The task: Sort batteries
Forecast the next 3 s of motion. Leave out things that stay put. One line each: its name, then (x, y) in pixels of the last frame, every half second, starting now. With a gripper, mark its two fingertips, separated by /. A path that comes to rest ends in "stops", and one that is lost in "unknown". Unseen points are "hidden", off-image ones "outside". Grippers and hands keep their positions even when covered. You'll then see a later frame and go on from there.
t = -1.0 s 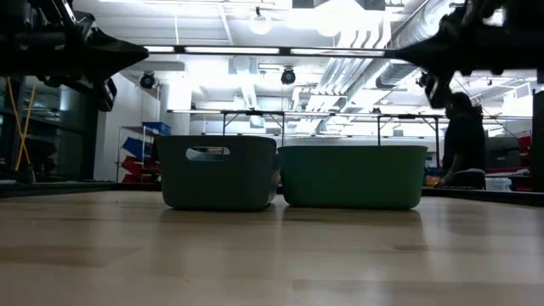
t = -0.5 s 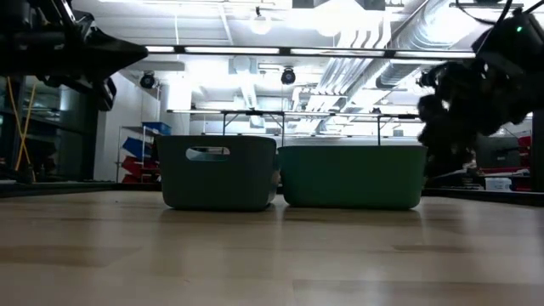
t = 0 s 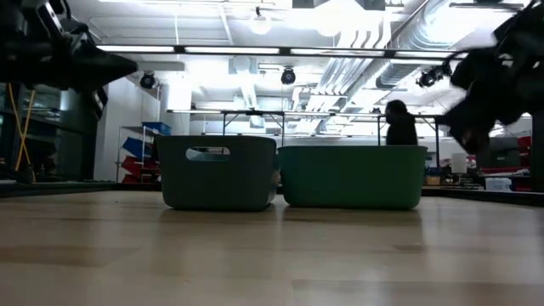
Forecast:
robot's right gripper: (438, 127)/(438, 127) (442, 50)/(442, 50) (441, 67)/(441, 67) stops

